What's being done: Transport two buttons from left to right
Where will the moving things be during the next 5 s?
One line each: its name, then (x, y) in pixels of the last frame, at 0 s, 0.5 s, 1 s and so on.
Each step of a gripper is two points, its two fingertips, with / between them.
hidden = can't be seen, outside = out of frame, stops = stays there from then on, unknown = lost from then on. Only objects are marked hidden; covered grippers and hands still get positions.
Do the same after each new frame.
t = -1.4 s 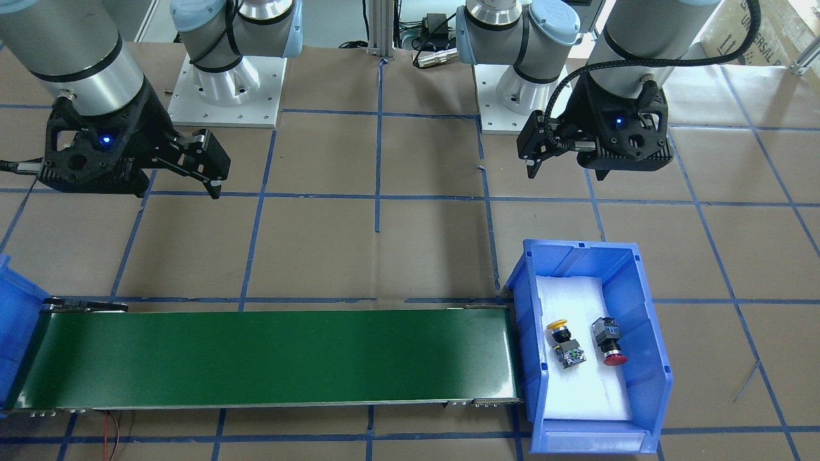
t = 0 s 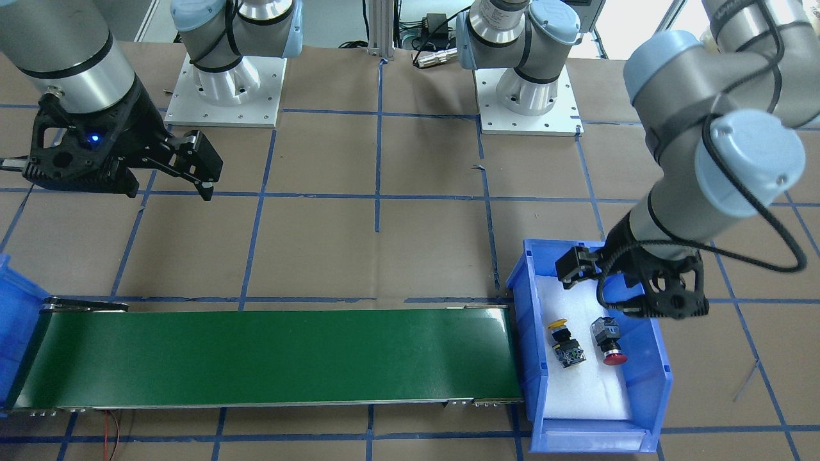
yellow-capped push button: (565, 343) (565, 343) (565, 343) (567, 337) (574, 312) (546, 299) (467, 312) (455, 330) (445, 342) (437, 343) (429, 343)
robot's left gripper: (622, 280)/(565, 281) (617, 336)/(568, 339) (592, 347)/(560, 349) (579, 351)/(551, 354) (586, 355)/(565, 357) (567, 303)/(541, 303) (472, 332)/(448, 330) (458, 350)/(435, 349) (465, 362)/(430, 359) (516, 336)/(459, 333) (604, 321)/(547, 314)
robot's right gripper: (208, 196)/(139, 193) (208, 196)/(139, 193) (207, 197)/(139, 193) (208, 197)/(139, 193) (208, 197)/(140, 193) (194, 199)/(126, 193) (194, 191)/(127, 184) (209, 179)/(144, 170) (220, 179)/(156, 170) stops

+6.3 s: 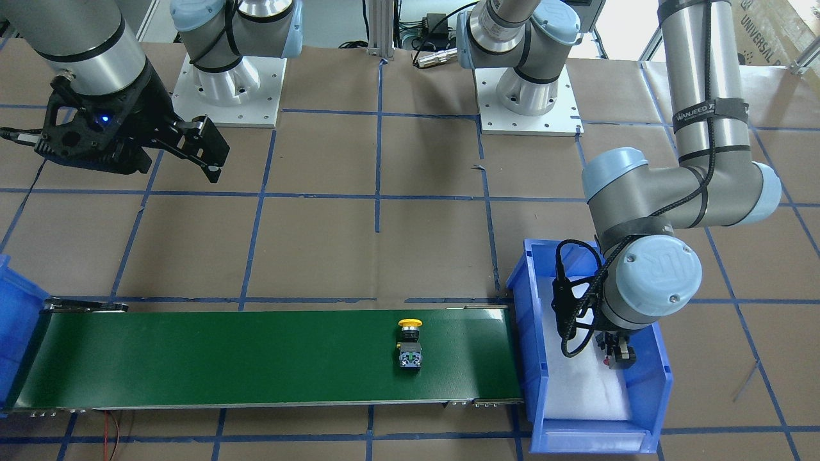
yellow-capped push button: (409, 344) (402, 344) (396, 344) (389, 344) (382, 344) (375, 344) (368, 344) (361, 345) (354, 345) (347, 346) (340, 346)
red-capped push button: (609, 341) hidden hidden hidden hidden hidden hidden hidden hidden (455, 352) (448, 351)
robot's left gripper: (608, 349)/(599, 298) (606, 367)/(606, 317) (606, 366)/(605, 317) (616, 365)/(613, 323) (607, 354)/(604, 311) (578, 306)/(577, 259) (491, 334)/(498, 288) (452, 369)/(461, 325) (451, 371)/(460, 322) (462, 358)/(467, 304) (536, 272)/(516, 217)

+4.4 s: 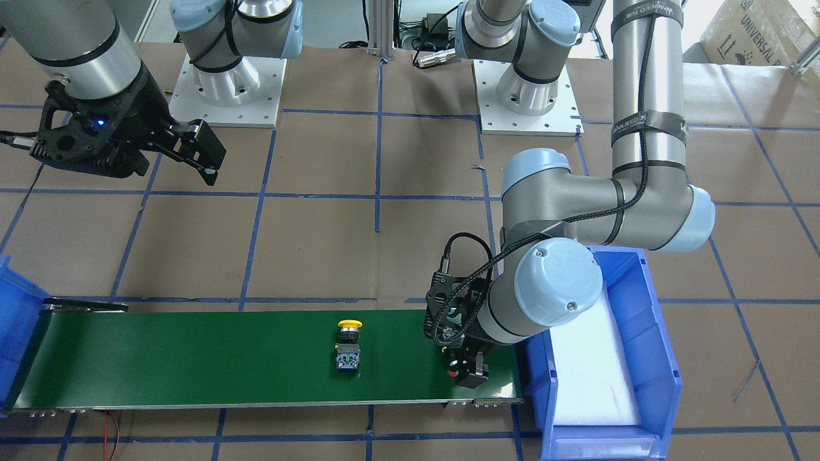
yellow-capped push button: (348, 346) (342, 346) (335, 346) (328, 346) (320, 346) (313, 346) (306, 346) (299, 347) (292, 347) (284, 347) (276, 347)
red-capped push button: (456, 352) (449, 351) (443, 351) (436, 351) (429, 351) (421, 351) (414, 351) (408, 352) (401, 352) (393, 352) (385, 352)
robot's left gripper: (457, 366)/(464, 313) (514, 294)/(500, 237) (591, 215)/(544, 174) (600, 190)/(538, 174) (596, 174)/(535, 168) stops

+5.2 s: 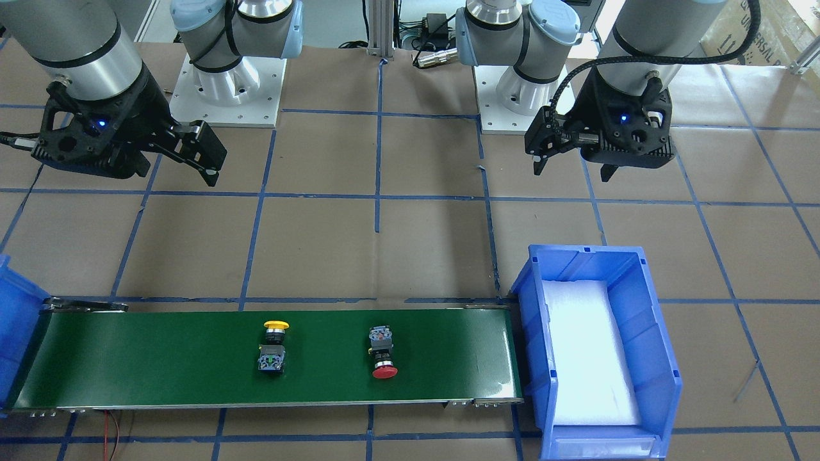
yellow-capped push button: (273, 347) (265, 347) (258, 347) (250, 347) (242, 347) (234, 347) (225, 347) (217, 348) (211, 348) (204, 347) (165, 342)
red-capped push button: (382, 352) (374, 352) (367, 352) (359, 352) (351, 352) (344, 352) (335, 352) (327, 353) (319, 353) (311, 353) (303, 353)
robot's right gripper: (213, 181)/(149, 172) (210, 181)/(147, 172) (211, 181)/(148, 172) (209, 182)/(146, 173) (209, 183)/(145, 174) (195, 188)/(131, 180) (158, 275)/(100, 269) (197, 339)/(141, 337) (212, 362)/(156, 360) (222, 364)/(172, 362) (206, 360)/(182, 359)

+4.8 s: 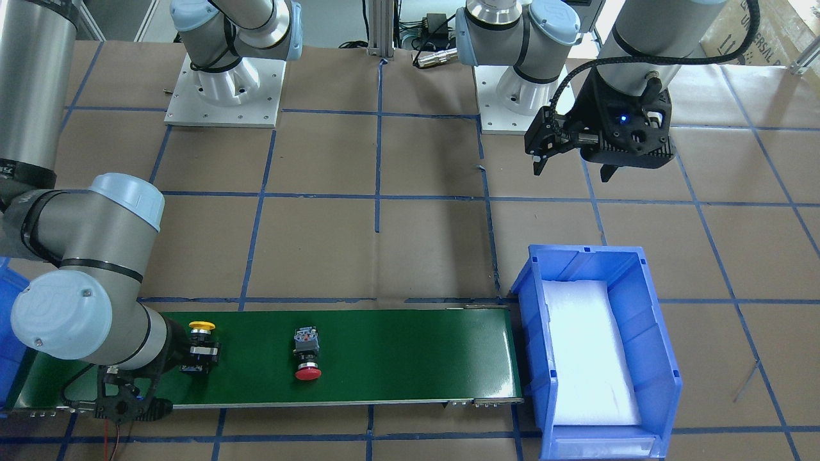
yellow-capped push button: (200, 347) (112, 335) hidden hidden hidden hidden hidden hidden hidden hidden hidden
red-capped push button: (306, 353) (299, 353) (291, 353) (283, 353) (275, 354) (266, 355) (259, 355) (252, 355) (244, 355) (235, 355) (227, 356)
robot's right gripper: (214, 360)/(184, 359) (159, 361)/(133, 358) outside outside outside outside (86, 326)/(15, 333) (186, 331)/(125, 337) (223, 342)/(165, 344) (243, 340)/(187, 343) (247, 337)/(195, 341)

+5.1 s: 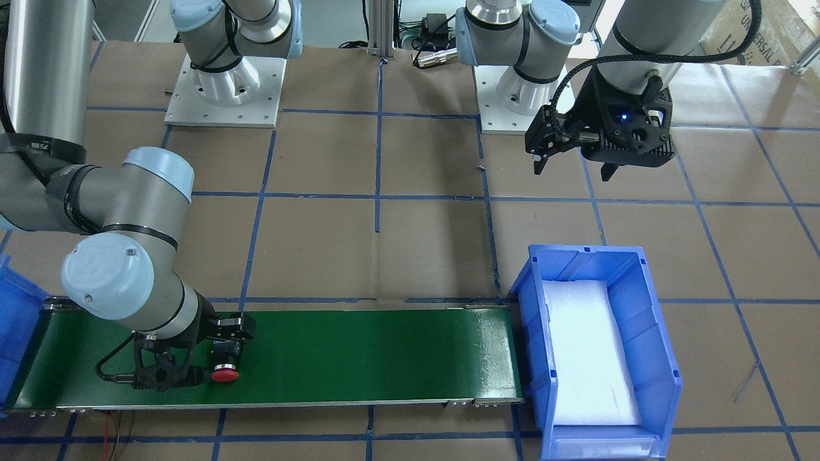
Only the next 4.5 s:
red-capped push button: (225, 356) (197, 363) hidden hidden hidden hidden hidden hidden hidden hidden
robot's right gripper: (245, 338)/(195, 341) (223, 346)/(198, 347) (99, 343)/(70, 343) outside outside outside outside (34, 259)/outside (193, 191)/(125, 188) (216, 181)/(148, 178)

